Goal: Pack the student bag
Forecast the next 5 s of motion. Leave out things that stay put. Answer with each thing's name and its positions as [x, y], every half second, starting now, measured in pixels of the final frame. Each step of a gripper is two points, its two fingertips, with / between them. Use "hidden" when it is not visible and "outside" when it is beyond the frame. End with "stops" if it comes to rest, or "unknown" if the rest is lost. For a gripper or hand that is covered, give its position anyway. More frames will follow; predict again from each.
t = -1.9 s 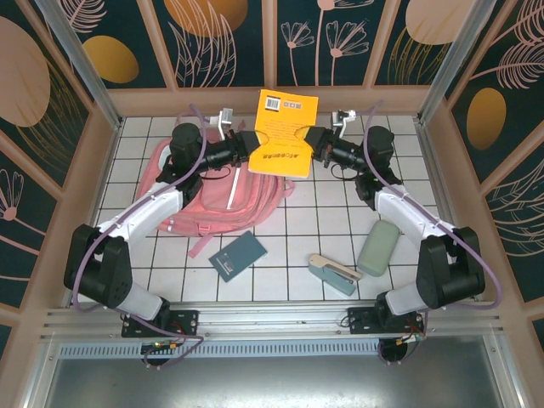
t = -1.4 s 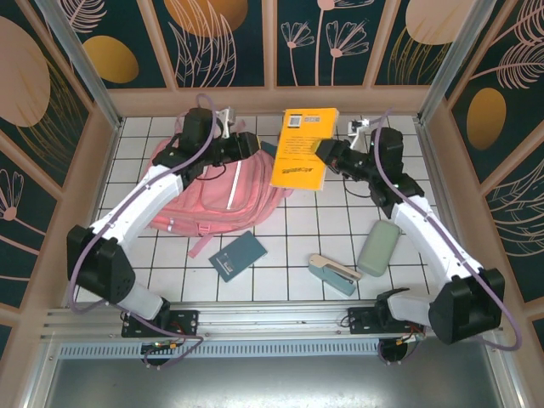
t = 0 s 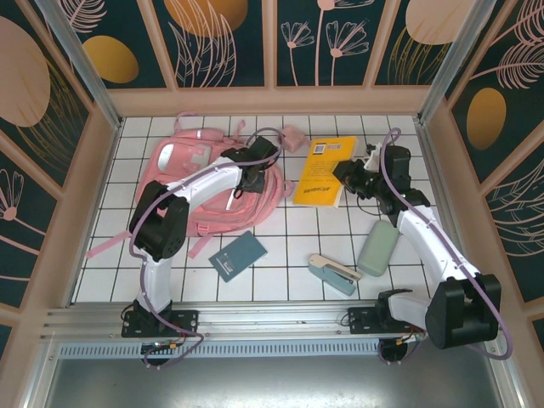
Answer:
yellow book: [325, 172] [324, 171] [290, 172] [257, 172] hidden hidden hidden hidden hidden hidden hidden
pink backpack: [211, 184] [210, 181] [216, 179] [221, 178] [228, 176] [230, 174] [218, 170] [201, 171] [188, 176] [185, 179] [182, 183]
robot's left gripper: [244, 183]/[247, 184] [238, 169]/[239, 169] [220, 151]/[220, 151] [217, 146]/[218, 146] [225, 142]/[225, 142] [220, 138]/[220, 137] [205, 133]/[205, 133] [181, 140]/[181, 140] [166, 149]/[167, 148] [178, 161]/[179, 161] [188, 166]/[188, 166]
robot's right gripper: [333, 169]/[335, 172] [332, 168]/[334, 171] [304, 172]/[306, 174] [262, 167]/[264, 170] [238, 161]/[240, 163] [211, 165]/[219, 172] [230, 149]/[244, 157] [283, 141]/[297, 148] [294, 157]/[313, 162] [317, 184]/[341, 192] [369, 222]/[393, 242]

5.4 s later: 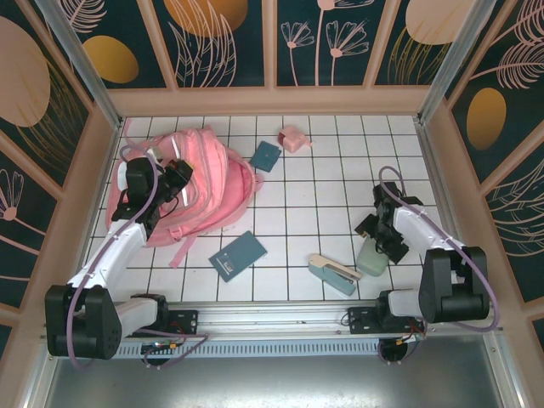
pink backpack: [179, 186] [187, 186] [196, 185] [205, 184] [222, 182] [234, 180] [232, 179] [220, 177] [208, 175] [202, 181] [200, 185]
green glasses case: [378, 248] [357, 225] [332, 198] [307, 172] [265, 172] hidden hidden hidden hidden hidden hidden
robot's left gripper: [189, 166]/[189, 166] [190, 167]/[190, 166] [190, 164]/[191, 164] [199, 151]/[199, 151] [210, 146]/[210, 145] [222, 142]/[222, 141] [222, 137]/[223, 137] [212, 136]/[212, 136] [186, 139]/[186, 139] [192, 151]/[192, 151] [199, 155]/[199, 155]
robot's right gripper: [366, 236]/[390, 256] [357, 233]/[377, 248] [351, 206]/[369, 218] [296, 177]/[313, 181] [247, 173]/[262, 177] [218, 175]/[232, 184] [211, 175]/[232, 187] [233, 164]/[252, 174] [275, 190]/[302, 189] [292, 253]/[320, 240] [301, 268]/[328, 256]

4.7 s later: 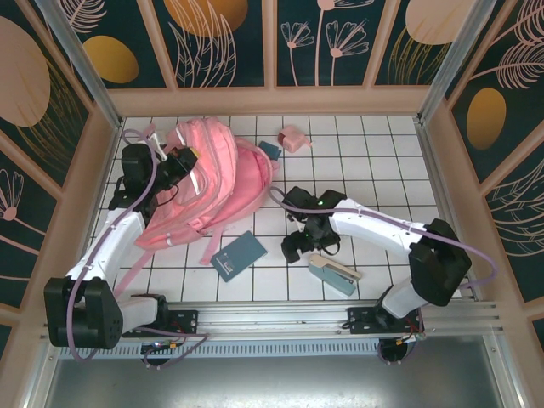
pink backpack: [200, 184] [201, 185] [201, 185] [201, 185] [201, 185] [201, 185] [206, 185] [225, 183] [245, 186] [252, 190] [247, 186]
blue and beige stapler: [335, 275] [335, 275] [341, 284] [337, 272] [329, 252] [326, 247] [324, 243] [320, 210] [297, 195] [270, 195] hidden
robot's left gripper: [194, 153]/[194, 153] [200, 155]/[200, 155] [200, 155]/[201, 155] [201, 155]/[201, 155] [201, 155]/[201, 155] [201, 155]/[201, 155] [206, 155]/[206, 155] [219, 149]/[219, 149] [240, 151]/[240, 151] [241, 152]/[242, 152] [236, 148]/[237, 148]
robot's right gripper: [294, 256]/[321, 244] [302, 270]/[330, 258] [316, 279]/[344, 272] [327, 258]/[345, 259] [320, 218]/[342, 228] [311, 235]/[339, 246] [317, 238]/[330, 243] [322, 209]/[336, 214] [290, 192]/[301, 196] [251, 184]/[260, 191] [232, 169]/[250, 183]

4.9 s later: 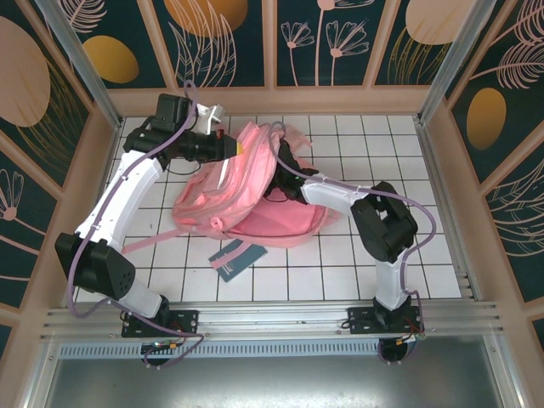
pink backpack: [252, 189] [235, 177] [192, 167] [180, 179] [178, 180] [178, 180] [178, 180] [178, 180] [179, 180] [183, 182] [187, 183]
small blue wallet: hidden hidden [266, 156] [266, 156] [266, 156] [266, 156] [271, 167] [287, 197] [288, 197] [296, 194] [304, 191]
robot's left gripper: [239, 150]/[239, 150] [211, 138]/[211, 138] [168, 131]/[169, 130] [154, 151]/[155, 150] [154, 153]/[154, 152] [157, 154]/[157, 153] [158, 154]/[158, 153] [158, 154]/[159, 153] [159, 154]/[159, 153] [159, 154]/[160, 154] [165, 155]/[166, 154]
robot's right gripper: [232, 169]/[248, 182] [236, 160]/[256, 168] [272, 143]/[292, 148] [269, 190]/[289, 192] [257, 151]/[284, 155] [257, 153]/[282, 155] [261, 161]/[280, 161] [282, 188]/[302, 188] [277, 180]/[303, 189] [278, 188]/[301, 198] [286, 190]/[302, 198]

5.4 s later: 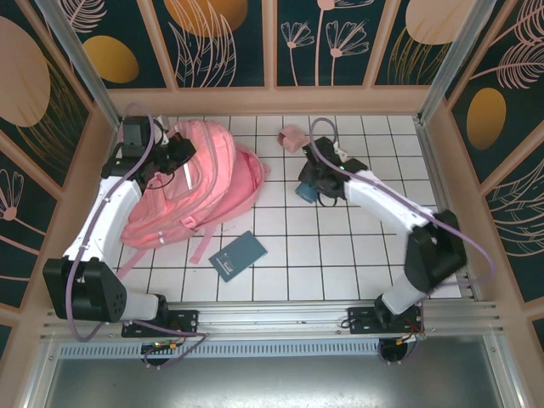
pink backpack: [190, 184] [222, 185] [249, 185] [231, 177] [209, 170] [200, 173] [192, 176] stops
small blue wallet: [310, 189] [287, 189] [265, 191] [246, 183] [229, 173] hidden hidden hidden hidden hidden hidden
pink pencil sharpener: [292, 139] [292, 139] [292, 139] hidden hidden hidden [287, 140] hidden hidden [281, 143] [288, 154]
robot's left gripper: [193, 149]/[193, 149] [230, 140]/[231, 140] [235, 144]/[235, 143] [214, 139]/[215, 139] [182, 137]/[182, 137] [180, 151]/[181, 151] stops
robot's right gripper: [309, 175]/[324, 183] [277, 174]/[290, 177] [256, 173]/[275, 179] [259, 163]/[283, 167] [293, 129]/[320, 136] [282, 119]/[307, 122] [277, 132]/[300, 133] [268, 151]/[291, 145] [272, 120]/[298, 121] [273, 133]/[296, 139] [272, 138]/[291, 143]

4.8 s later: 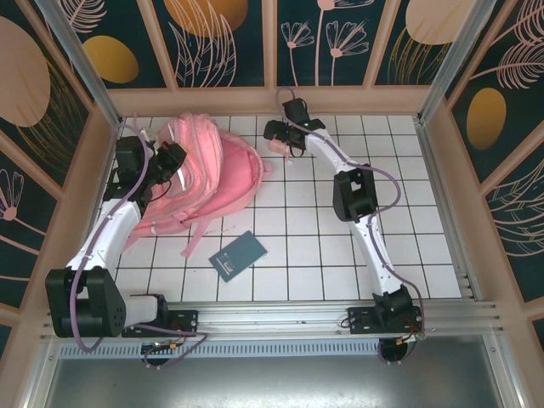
pink backpack: [190, 177] [190, 177] [190, 177] [190, 177] [191, 177] [191, 177] [200, 177] [228, 174] [256, 180] [262, 176] [251, 163]
pink pencil sharpener: [280, 143] [296, 166] [311, 189] [322, 207] [323, 207] [324, 207] [321, 201] [314, 185] [292, 188] [283, 190] hidden
robot's left gripper: [182, 151]/[182, 150] [182, 151]/[182, 150] [184, 151]/[184, 151] [185, 151]/[185, 151] [184, 151]/[185, 151] [184, 152]/[185, 152] [193, 149]/[193, 149] [232, 142]/[232, 141] [255, 134]/[256, 134] [258, 138]/[258, 138] [252, 135]/[253, 135]
robot's right gripper: [270, 133]/[293, 140] [274, 141]/[294, 145] [301, 179]/[322, 182] [308, 197]/[335, 200] [309, 185]/[335, 191] [310, 196]/[335, 200] [317, 196]/[335, 199] [312, 171]/[330, 176] [275, 179]/[292, 184] [281, 161]/[295, 172] [274, 149]/[296, 161]

